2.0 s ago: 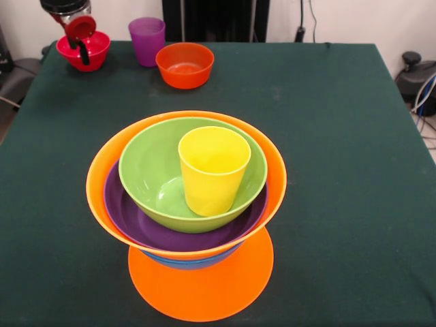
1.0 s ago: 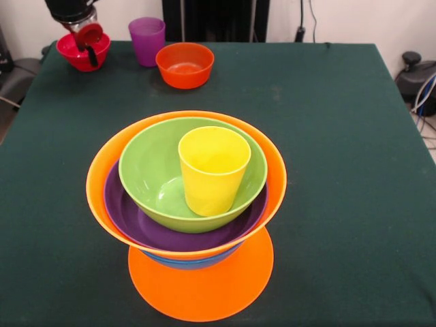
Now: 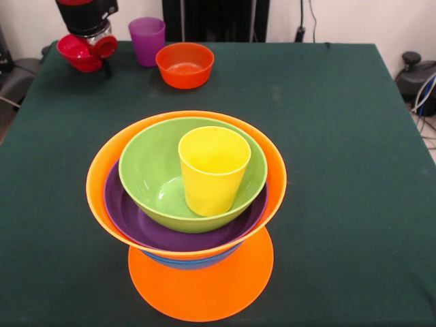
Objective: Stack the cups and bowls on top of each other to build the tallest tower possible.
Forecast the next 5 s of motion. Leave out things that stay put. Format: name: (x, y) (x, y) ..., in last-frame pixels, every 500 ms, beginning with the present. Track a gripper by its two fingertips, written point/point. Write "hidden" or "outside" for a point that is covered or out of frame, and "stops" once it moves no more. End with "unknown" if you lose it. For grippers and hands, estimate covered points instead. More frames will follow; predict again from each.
small red bowl: (84, 51) (82, 50) (81, 51) (80, 52) (80, 52) (80, 52) (80, 52) (80, 52) (8, 95) hidden hidden
gripper: (106, 74)/(99, 67) (96, 68)/(95, 67) (91, 66)/(91, 66) (96, 72)/(86, 61) (96, 72)/(86, 61) (96, 72)/(86, 61) (87, 69)/(77, 59) (76, 65)/(68, 56) (72, 62)/(72, 62) stops

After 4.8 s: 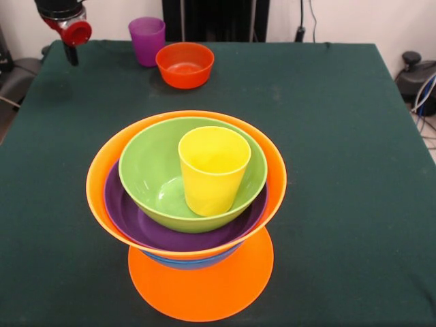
gripper: (73, 63)/(73, 63) (70, 62)/(70, 62) (78, 70)/(68, 59) (105, 79)/(92, 69) (130, 86)/(116, 75) (139, 81)/(125, 70) (175, 75)/(161, 64) (195, 77)/(181, 67) (200, 74)/(187, 64) (206, 79)/(194, 69) (208, 86)/(197, 76)

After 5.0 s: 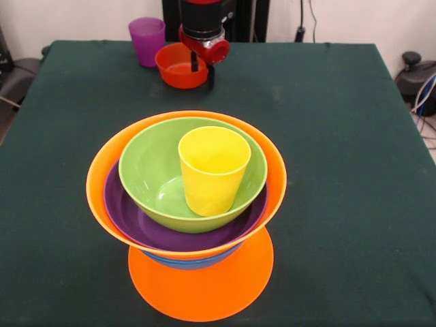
small orange bowl: (184, 65) (180, 62) (178, 59) (177, 56) (175, 46) (174, 33) (170, 29) (160, 37) (157, 33) (155, 59) (154, 92)
gripper: (209, 86)/(197, 77) (204, 82)/(199, 78) (197, 77)/(197, 77) (192, 74)/(192, 74) (190, 65)/(190, 65) (191, 51)/(191, 51) (193, 47)/(193, 47) (184, 61)/(184, 61) (184, 59)/(184, 59) (191, 74)/(191, 74) (192, 128)/(192, 128)

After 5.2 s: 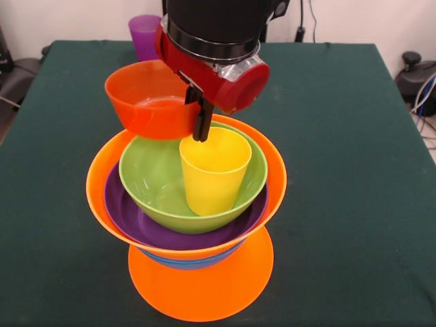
small orange bowl: (157, 99) (154, 101) (155, 102) (171, 89) (185, 97) (191, 117) (196, 122) (202, 119) (207, 119) (212, 124) (218, 127)
gripper: (195, 135)/(195, 135) (192, 140)/(192, 140) (192, 141)/(192, 141) (208, 130)/(208, 130) (226, 138)/(226, 138) (232, 158)/(232, 158) (235, 163)/(235, 163) (243, 160)/(243, 160) (248, 160)/(248, 160) (251, 166)/(251, 166) (259, 170)/(250, 161)

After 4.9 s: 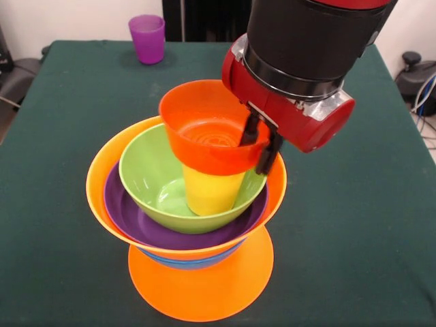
gripper: (253, 166)/(253, 166) (270, 179)/(241, 152) (274, 178)/(245, 151) (280, 164)/(249, 136) (290, 91)/(257, 64) outside outside outside outside outside (198, 8)/outside

